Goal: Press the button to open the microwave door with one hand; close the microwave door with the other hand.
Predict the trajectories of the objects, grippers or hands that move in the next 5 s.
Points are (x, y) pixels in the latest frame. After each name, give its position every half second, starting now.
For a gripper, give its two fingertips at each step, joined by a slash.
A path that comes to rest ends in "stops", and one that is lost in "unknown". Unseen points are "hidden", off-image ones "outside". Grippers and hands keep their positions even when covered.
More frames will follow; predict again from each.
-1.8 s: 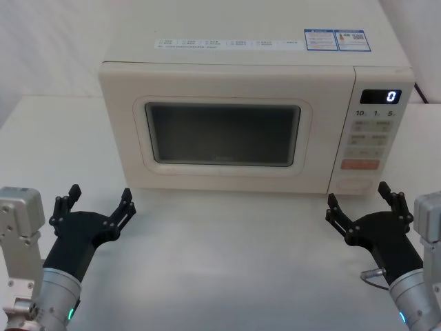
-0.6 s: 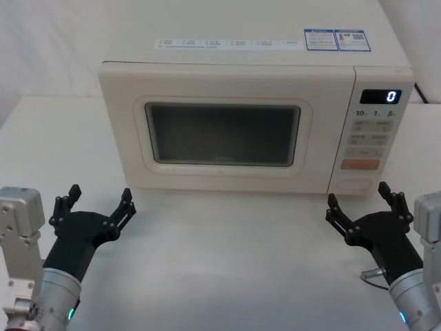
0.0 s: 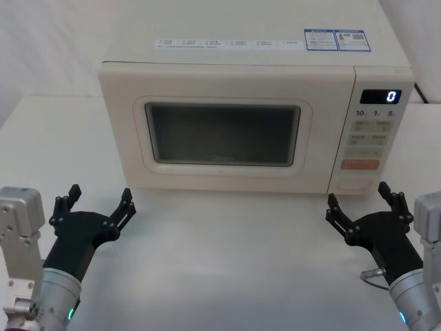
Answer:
robot's right gripper: (334, 191)/(382, 181) (341, 188)/(374, 182) (353, 188)/(364, 186) (359, 188)/(360, 188) (360, 188)/(362, 188) (360, 191)/(361, 190) (354, 194)/(356, 194) (350, 193)/(351, 192) (353, 188)/(354, 188) (355, 186)/(356, 185) (355, 181)/(356, 181)

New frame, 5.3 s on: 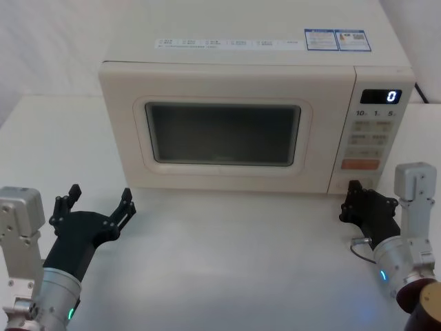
cream microwave door: (226, 128) (226, 128) (226, 129) (221, 145) (185, 193) (136, 209) (142, 208) stops
robot's right gripper: (354, 179)/(355, 179) (355, 179)/(356, 179) (355, 177)/(357, 177) (352, 173)/(354, 173) (354, 173)/(355, 173) (360, 186)/(362, 186) (366, 189)/(367, 188) (365, 185)/(381, 181) (357, 197)/(393, 185) (354, 199)/(396, 184) (355, 198)/(397, 183)

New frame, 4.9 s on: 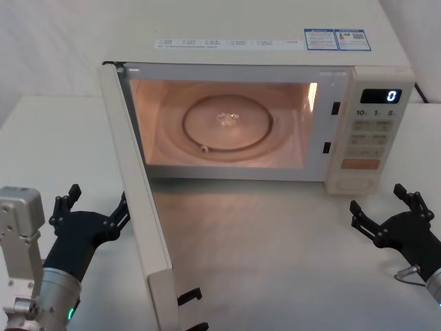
robot's left gripper: (78, 188)/(125, 190) (78, 188)/(125, 190) (78, 188)/(125, 190) (78, 188)/(125, 190) (78, 188)/(125, 190) (78, 188)/(125, 190) (78, 188)/(125, 190) (85, 187)/(119, 189) (96, 190)/(106, 190) (99, 191)/(101, 192) (93, 193)/(94, 193)

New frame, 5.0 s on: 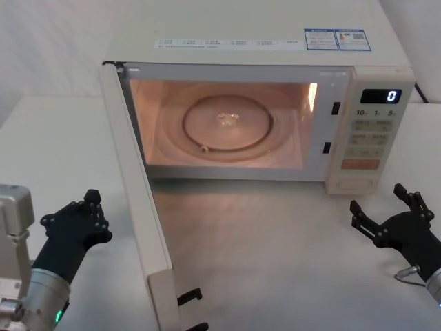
cream microwave door: (142, 208) (142, 208) (142, 208) (146, 208) (166, 202) (186, 187) (205, 172) (222, 159) (225, 150) (228, 141) (228, 135)
robot's left gripper: (93, 193)/(94, 193) (77, 177)/(79, 177) (63, 163)/(65, 163) (109, 172)/(110, 173) (133, 146)/(135, 147) (195, 152)/(197, 153) (214, 145)/(216, 145) (209, 130)/(211, 131) (219, 115)/(220, 115) (230, 104)/(232, 105) (234, 97)/(236, 97)

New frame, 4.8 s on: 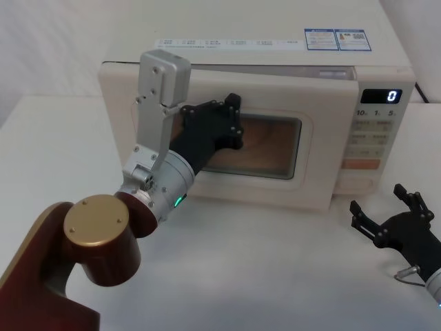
robot's left gripper: (234, 98)/(236, 99) (234, 96)/(235, 97) (232, 95)/(233, 96) (230, 94)/(231, 95) (228, 91)/(229, 92) (230, 90)/(231, 91) (225, 103)/(228, 104) (183, 126)/(205, 132) (136, 161)/(178, 170) (124, 187)/(167, 195) (125, 186)/(168, 194)

